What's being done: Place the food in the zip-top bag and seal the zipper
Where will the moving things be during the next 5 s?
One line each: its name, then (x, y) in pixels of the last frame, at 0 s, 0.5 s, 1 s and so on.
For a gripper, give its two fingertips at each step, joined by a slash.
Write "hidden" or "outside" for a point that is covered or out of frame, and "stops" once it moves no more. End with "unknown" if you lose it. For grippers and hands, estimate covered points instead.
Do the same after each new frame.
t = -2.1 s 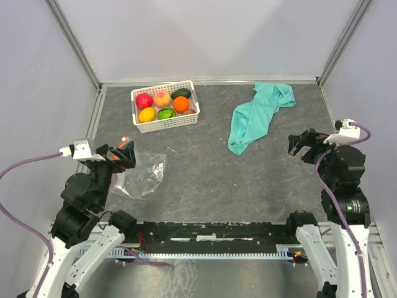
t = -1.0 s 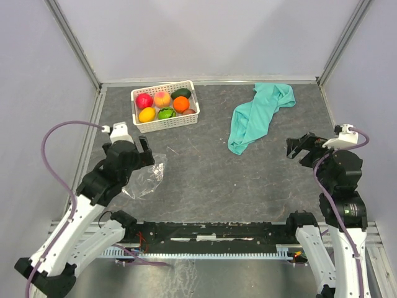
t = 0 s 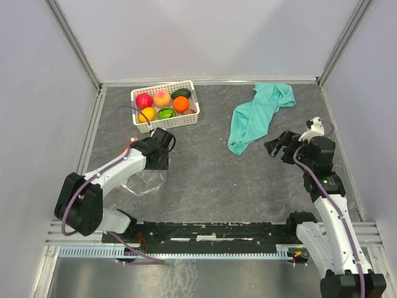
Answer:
clear zip-top bag with orange zipper: (139, 169) (148, 170) (163, 167) (176, 163) (179, 164) (188, 159) (197, 159) (198, 160) (200, 156) (194, 151) (191, 150)
robot's left gripper: (153, 167)/(163, 167) (165, 163)/(165, 163) (178, 152)/(178, 152) (187, 148)/(187, 148) (186, 150)/(188, 149) (164, 147)/(173, 139) (163, 166)/(172, 156) (172, 164)/(178, 158) (176, 155)/(176, 155) (175, 142)/(175, 142) (182, 141)/(182, 141)
robot's right gripper: (265, 143)/(282, 148) (250, 145)/(266, 147) (221, 153)/(235, 151) (190, 160)/(203, 156) (194, 157)/(194, 157) (206, 151)/(206, 151) (218, 154)/(218, 154) (221, 156)/(221, 156) (229, 156)/(229, 156) (231, 152)/(236, 151) (214, 145)/(228, 140)

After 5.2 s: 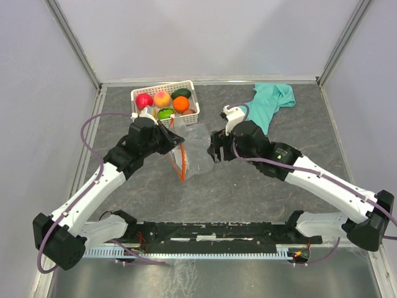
robot's left gripper: (183, 139)/(183, 139) (186, 137)/(186, 137) (187, 136)/(187, 136) (185, 142)/(187, 138) (171, 155)/(178, 145) (175, 166)/(182, 158) (178, 164)/(178, 164) (177, 157)/(177, 157) (173, 160)/(180, 157) (178, 162)/(185, 158) (172, 167)/(175, 165)
robot's right gripper: (208, 150)/(224, 143) (184, 159)/(203, 145) (190, 152)/(206, 143) (201, 146)/(201, 146) (202, 149)/(202, 149) (199, 150)/(199, 150) (192, 155)/(196, 153) (187, 149)/(193, 144) (194, 144)/(194, 144) (195, 141)/(195, 141) (212, 136)/(212, 136)

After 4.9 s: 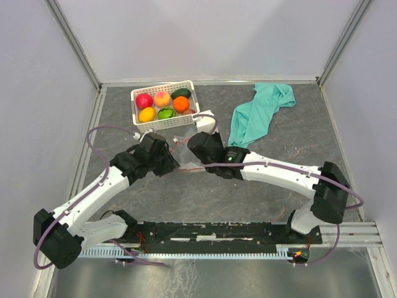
clear zip-top bag with orange zipper: (193, 151) (192, 151) (196, 150) (200, 148) (206, 144) (210, 143) (210, 140) (213, 138) (216, 138) stops
robot's left gripper: (172, 168)/(178, 165) (175, 157)/(175, 157) (179, 150)/(179, 150) (180, 150)/(180, 150) (185, 151)/(185, 151) (189, 146)/(189, 146) (192, 141)/(192, 141) (193, 141)/(193, 141) (186, 140)/(199, 136) (159, 126)/(175, 117) (155, 116)/(172, 111)
robot's right gripper: (210, 137)/(210, 137) (200, 145)/(211, 140) (190, 137)/(204, 129) (200, 130)/(203, 128) (217, 124)/(222, 123) (216, 132)/(225, 127) (213, 132)/(225, 127) (228, 127)/(228, 127) (230, 128)/(230, 128) (227, 130)/(227, 130) (225, 131)/(225, 131)

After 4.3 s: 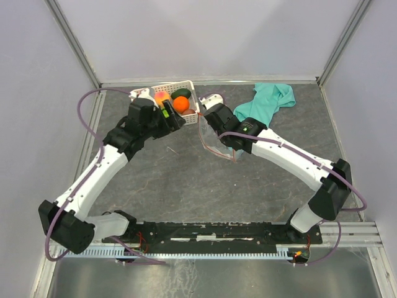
clear zip-top bag with orange zipper: (218, 138) (218, 138) (218, 138) (218, 139) (217, 139) (217, 140) (216, 141) (216, 141) (214, 141) (210, 143) (210, 144)
small green striped watermelon: (167, 114) (167, 114) (167, 114) (167, 114) (167, 114) (167, 114) (167, 114) (165, 117) (163, 115) (172, 121) (184, 128)
robot's left gripper: (168, 128)/(184, 121) (156, 121)/(173, 115) (156, 116)/(173, 112) (158, 116)/(175, 112) (160, 115)/(176, 111) (160, 117)/(176, 113) (161, 118)/(177, 115) (159, 121)/(176, 117) (154, 114)/(172, 111) (162, 124)/(180, 123) (179, 127)/(194, 134)
robot's right gripper: (227, 129)/(227, 129) (225, 131)/(225, 131) (224, 131)/(224, 131) (224, 132)/(224, 132) (223, 132)/(223, 132) (222, 133)/(222, 133) (221, 134)/(221, 134) (221, 134)/(221, 134) (218, 133)/(218, 133) (212, 135)/(212, 135) (210, 137)/(210, 137)

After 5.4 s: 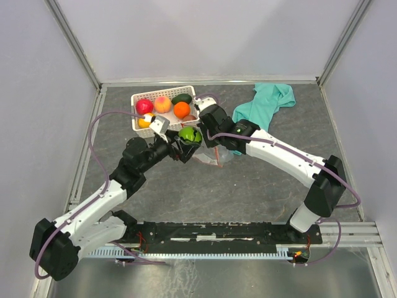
clear zip-top bag with orange zipper: (210, 145) (212, 146) (210, 146) (211, 146) (212, 147) (211, 144) (211, 141) (219, 141) (220, 142) (218, 144) (218, 144)
small green striped watermelon: (190, 136) (193, 144) (195, 141) (206, 142) (210, 143) (212, 143) (211, 143) (218, 143) stops
robot's left gripper: (185, 133)/(199, 143) (187, 141)/(202, 152) (185, 137)/(201, 147) (184, 139)/(200, 150) (174, 140)/(194, 145) (179, 150)/(187, 150) (193, 135)/(193, 135) (184, 131)/(199, 132) (159, 120)/(179, 118) (140, 117)/(159, 117) (140, 116)/(158, 120)
robot's right gripper: (207, 138)/(207, 138) (205, 137)/(205, 137) (204, 136)/(204, 136) (202, 137)/(202, 137) (204, 137)/(204, 137) (207, 135)/(207, 135) (225, 129)/(225, 129) (227, 128)/(227, 128) (225, 132)/(225, 132) (221, 133)/(221, 133) (219, 135)/(219, 135)

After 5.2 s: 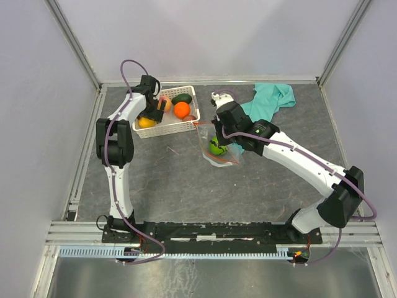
small green striped watermelon: (218, 146) (218, 146) (218, 147) (217, 146) (215, 146) (212, 146) (213, 145) (216, 142) (215, 140) (214, 140) (212, 139)
yellow lemon: (147, 121) (152, 121) (156, 119) (165, 114) (185, 115) (200, 128) (205, 138) (208, 152) (210, 154) (211, 153) (213, 152)
robot's left gripper: (140, 119)/(157, 123) (146, 120)/(161, 123) (150, 118)/(165, 120) (156, 112)/(171, 112) (178, 116)/(191, 123) (196, 122)/(208, 133) (200, 137)/(210, 145) (203, 151)/(212, 159) (201, 148)/(214, 157) (182, 140)/(199, 144) (184, 145)/(193, 146)
robot's right gripper: (218, 136)/(218, 136) (218, 137)/(218, 137) (217, 138)/(217, 138) (216, 138)/(216, 138) (214, 134)/(214, 134) (212, 134)/(212, 134) (212, 132)/(212, 132) (210, 130)/(210, 130) stops

